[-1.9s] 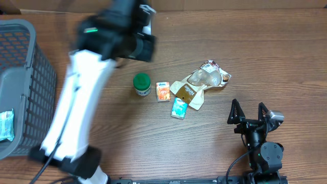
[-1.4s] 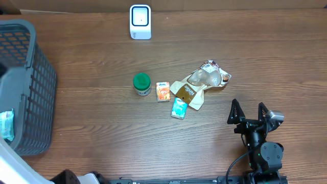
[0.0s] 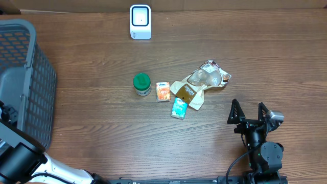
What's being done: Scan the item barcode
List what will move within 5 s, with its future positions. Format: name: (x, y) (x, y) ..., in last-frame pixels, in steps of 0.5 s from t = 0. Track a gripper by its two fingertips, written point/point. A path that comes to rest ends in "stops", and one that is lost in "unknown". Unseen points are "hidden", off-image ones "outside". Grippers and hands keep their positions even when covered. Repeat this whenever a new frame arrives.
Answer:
light teal wipes packet: hidden hidden (10, 19) (56, 53) (113, 96) (130, 106) (130, 104) stops
robot's left gripper: (3, 131)/(10, 127) (11, 123)/(11, 122) outside (106, 74)/(106, 74) (128, 97)/(128, 97) (129, 104)/(141, 99) (112, 84)/(140, 80) (38, 56)/(74, 51) (8, 63)/(46, 53) (6, 45)/(46, 43) (10, 45)/(49, 45)

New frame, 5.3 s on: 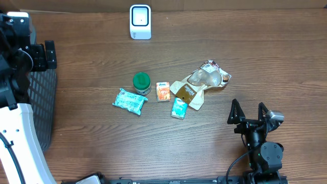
beige and brown snack bag: (200, 84) (200, 84) (200, 84) (200, 84) (200, 84) (200, 84) (200, 84) (200, 84) (198, 86) (195, 89) (195, 88)
robot's right gripper: (236, 101)/(259, 103) (236, 101)/(259, 103) (236, 101)/(259, 103) (236, 101)/(259, 103) (236, 100)/(260, 102) (226, 104)/(249, 101) (224, 87)/(248, 88) (207, 84)/(224, 92) (202, 87)/(211, 94) (204, 91)/(208, 91) (199, 89)/(212, 93)

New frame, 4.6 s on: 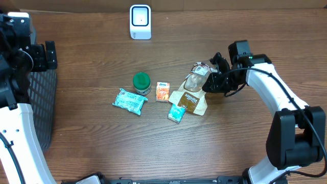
beige and brown snack bag: (195, 88) (195, 88) (195, 89) (194, 88) (196, 86) (199, 87) (200, 89) (199, 90) (201, 84) (195, 65) hidden
robot's right gripper: (204, 89)/(208, 88) (198, 91)/(211, 96) (197, 93)/(207, 98) (199, 92)/(199, 92) (198, 90)/(198, 90) (205, 87)/(205, 87) (202, 90)/(211, 90) (200, 93)/(202, 93) (202, 85)/(202, 85) (197, 72)/(197, 72) (186, 47)/(186, 47)

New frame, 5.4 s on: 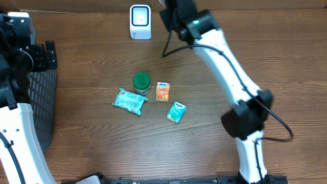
beige and brown snack bag: hidden (157, 6) (157, 9) hidden hidden (230, 73) (233, 74) (237, 75) stops
small teal tissue pack: (176, 112) (176, 112) (176, 112) (176, 112) (176, 112) (176, 112) (176, 112) (176, 112) (176, 112) hidden (201, 94)
robot's right gripper: (174, 8)/(174, 8) (159, 8)/(159, 8) (162, 12)/(162, 12) (164, 16)/(164, 16) (217, 34)/(217, 34) (230, 73)/(230, 73) (236, 73)/(243, 75) (237, 64)/(250, 68) (190, 96)/(190, 96) (167, 125)/(167, 125) (182, 99)/(182, 99)

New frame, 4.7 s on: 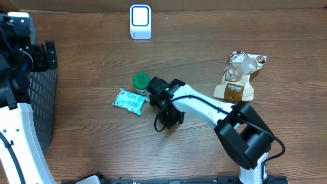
small teal tissue pack: hidden (201, 94) (200, 95) (197, 96) (196, 96) (195, 96) (191, 91) (182, 69) (183, 58) (190, 51) (178, 34)
robot's right gripper: (171, 122)/(171, 122) (189, 87)/(191, 87) (212, 77)/(215, 78) (207, 97)/(210, 97) (203, 91)/(210, 92) (198, 102)/(203, 103) (197, 103)/(197, 103) (184, 78)/(184, 78) (187, 68)/(187, 68) (193, 61)/(193, 61) (181, 45)/(181, 45)

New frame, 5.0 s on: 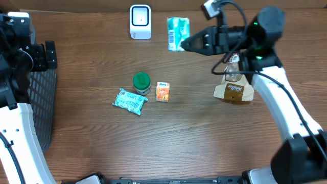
small teal tissue pack: (178, 34) (176, 37) (165, 20) hidden (142, 15) (148, 12) (159, 6) (199, 44) (214, 68) (216, 73) (217, 75)
robot's right gripper: (181, 45)/(181, 45) (171, 66)/(171, 66) (171, 10)/(171, 10) (153, 1)/(154, 1) (149, 19)/(149, 19) (146, 18)/(146, 18) (160, 12)/(160, 12) (210, 54)/(210, 54) (216, 76)/(216, 76) (212, 74)/(229, 76) (172, 89)/(183, 90)

